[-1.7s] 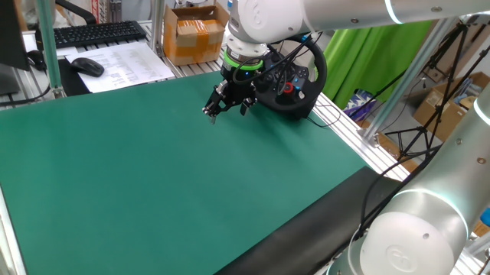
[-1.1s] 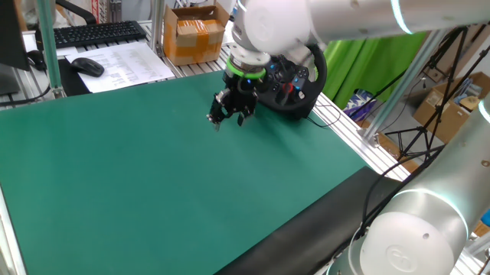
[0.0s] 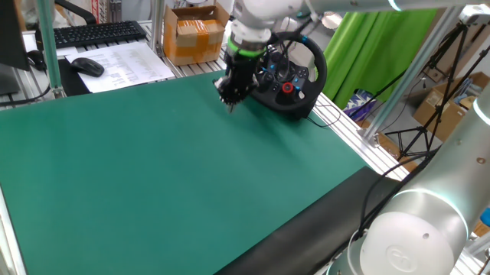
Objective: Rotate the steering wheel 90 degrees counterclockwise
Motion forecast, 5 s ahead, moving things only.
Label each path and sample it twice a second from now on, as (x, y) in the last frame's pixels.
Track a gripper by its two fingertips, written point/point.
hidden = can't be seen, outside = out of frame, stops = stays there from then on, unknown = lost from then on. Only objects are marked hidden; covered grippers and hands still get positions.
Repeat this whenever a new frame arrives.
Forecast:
gripper: (228, 107)/(228, 107) (236, 98)/(236, 98) (239, 96)/(239, 96) (241, 89)/(241, 89) stops

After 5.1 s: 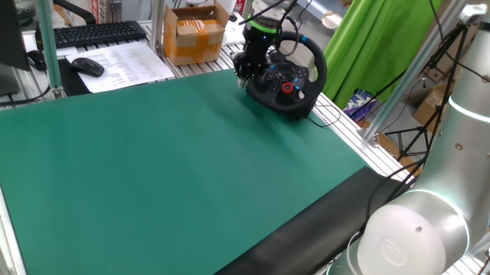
gripper: (241, 87)/(241, 87) (239, 87)/(241, 87) (234, 83)/(246, 85) (232, 75)/(256, 75) (243, 62)/(267, 59) (264, 52)/(285, 47) (284, 49)/(302, 42) (293, 43)/(307, 36) (292, 48)/(304, 42) (289, 50)/(301, 46) (288, 51)/(301, 48)

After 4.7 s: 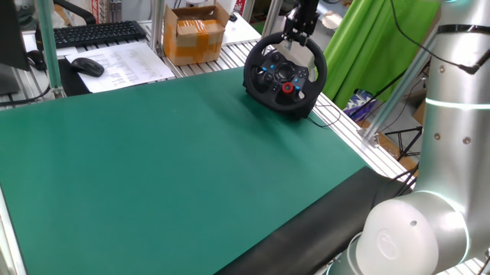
gripper: (288, 50)/(300, 47) (287, 50)/(300, 47) (288, 51)/(301, 49) (289, 50)/(299, 49) (288, 49)/(299, 49) (288, 49)/(303, 47) (292, 43)/(307, 40) (299, 38)/(313, 34) (306, 38)/(318, 34) (305, 40)/(317, 36) (301, 42)/(313, 40)

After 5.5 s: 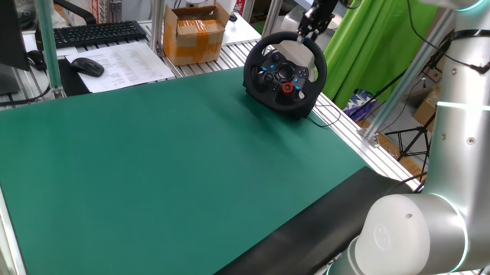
gripper: (299, 44)/(311, 41) (300, 45)/(308, 44) (300, 43)/(307, 42) (301, 44)/(307, 43) (300, 44)/(307, 42) (300, 44)/(307, 43) (293, 41)/(302, 40) (291, 37)/(311, 37) (298, 43)/(320, 42) (304, 43)/(319, 42) (305, 46)/(316, 45)

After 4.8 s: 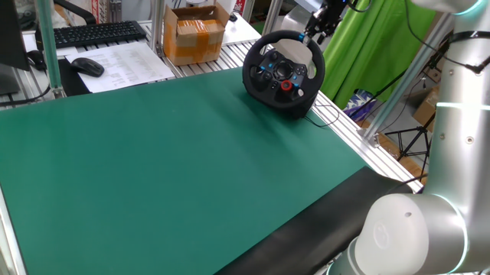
gripper: (306, 45)/(317, 45) (306, 44)/(313, 44) (302, 39)/(308, 39) (301, 34)/(304, 33) (302, 36)/(305, 36) (302, 35)/(304, 35) (302, 36)/(304, 35) (302, 36)/(305, 36) (308, 29)/(314, 29) (304, 27)/(323, 28) (302, 30)/(326, 31)

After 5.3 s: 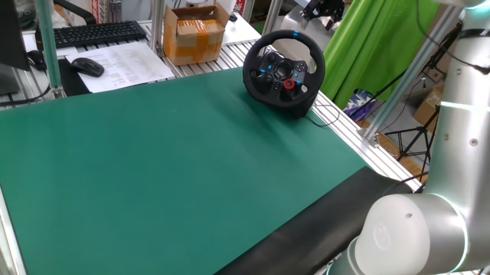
gripper: (303, 30)/(326, 31) (302, 37)/(326, 39) (301, 37)/(324, 38) (301, 45)/(319, 46) (300, 47)/(317, 48) (301, 50)/(313, 51) (302, 52)/(310, 53) (302, 51)/(309, 51) (301, 46)/(307, 46) (302, 45)/(308, 44) (297, 41)/(303, 40)

